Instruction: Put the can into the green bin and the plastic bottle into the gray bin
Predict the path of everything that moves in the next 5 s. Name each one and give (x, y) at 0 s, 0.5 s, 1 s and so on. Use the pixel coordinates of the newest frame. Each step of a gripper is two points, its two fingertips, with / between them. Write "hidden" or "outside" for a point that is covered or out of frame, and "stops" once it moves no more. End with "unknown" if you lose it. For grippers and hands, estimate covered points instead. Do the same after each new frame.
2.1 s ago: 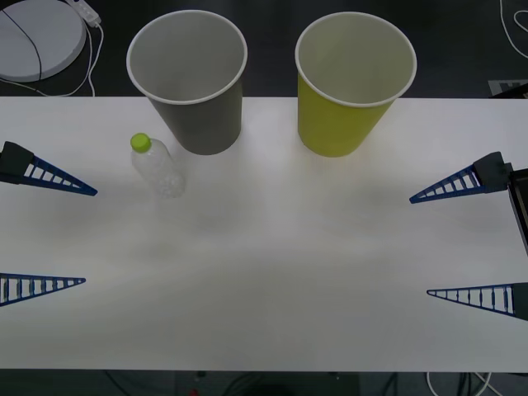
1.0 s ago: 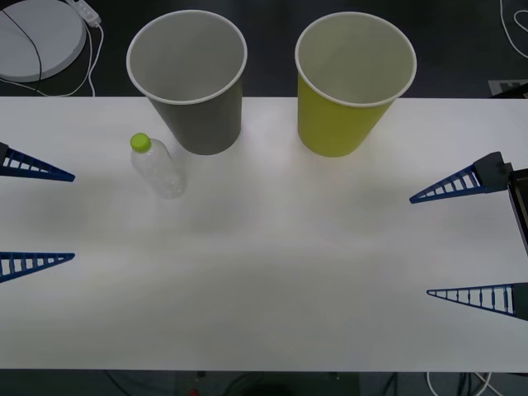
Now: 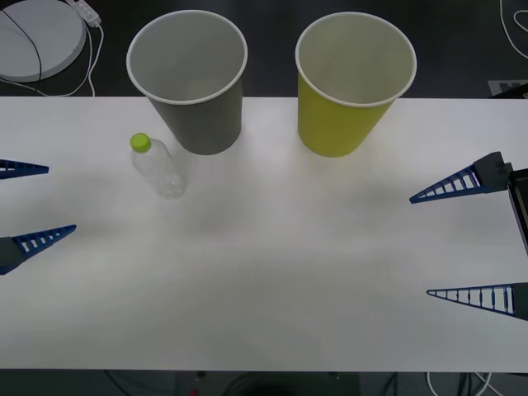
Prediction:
robot's left gripper: (75, 227)/(50, 173) (89, 219)/(56, 173) (109, 216)/(70, 176) (137, 205)/(96, 171) (153, 195)/(112, 164) (164, 191)/(123, 162) (174, 185)/(133, 157) (183, 174)/(142, 146) (190, 171)/(149, 144) (185, 167)/(155, 146) (173, 159)/(167, 155)

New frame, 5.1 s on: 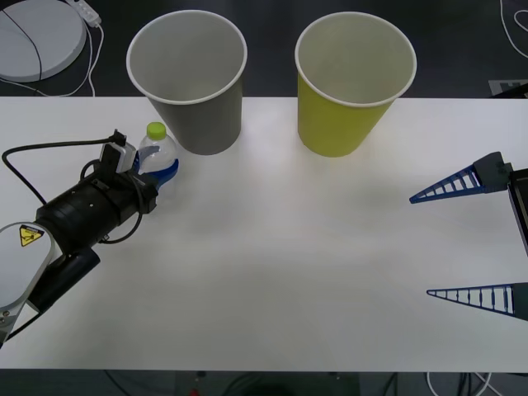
clear plastic bottle with green cap: (160, 161) (155, 162) (144, 170) (120, 179) (90, 183) (55, 172) (33, 151) (21, 127) (26, 99) (38, 69) (51, 40)
robot's left gripper: (173, 159)/(167, 155) (171, 158)/(164, 154) (163, 164)/(156, 160) (142, 174)/(135, 170) (115, 180)/(108, 174) (82, 169)/(75, 163) (63, 149)/(56, 142) (46, 128)/(39, 121) (56, 100)/(50, 93) (66, 75)/(60, 68) (78, 47)/(72, 41)

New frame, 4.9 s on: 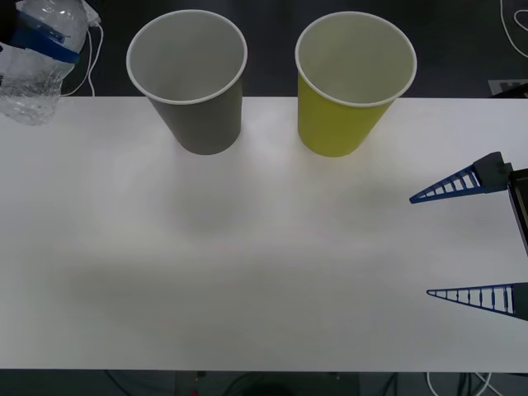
clear plastic bottle with green cap: (48, 48) (68, 24) (102, 9) (137, 4) (162, 8) (177, 24) (182, 56) (173, 99) (176, 90) (181, 90) (187, 106)
robot's left gripper: (75, 55)/(69, 49) (90, 26)/(84, 19) (130, 9)/(124, 3) outside outside (190, 1)/outside (207, 15)/outside (208, 16)/outside (204, 21)/outside (180, 44)/(146, 5) (148, 72)/(119, 32)

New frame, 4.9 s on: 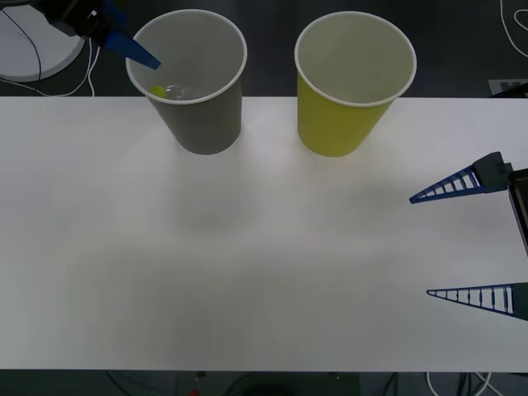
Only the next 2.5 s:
robot's left gripper: (156, 65)/(125, 24) (130, 102)/(105, 61) (97, 150)/(85, 99) (69, 199)/(66, 137) (57, 229)/(59, 161) (33, 256)/(44, 182)

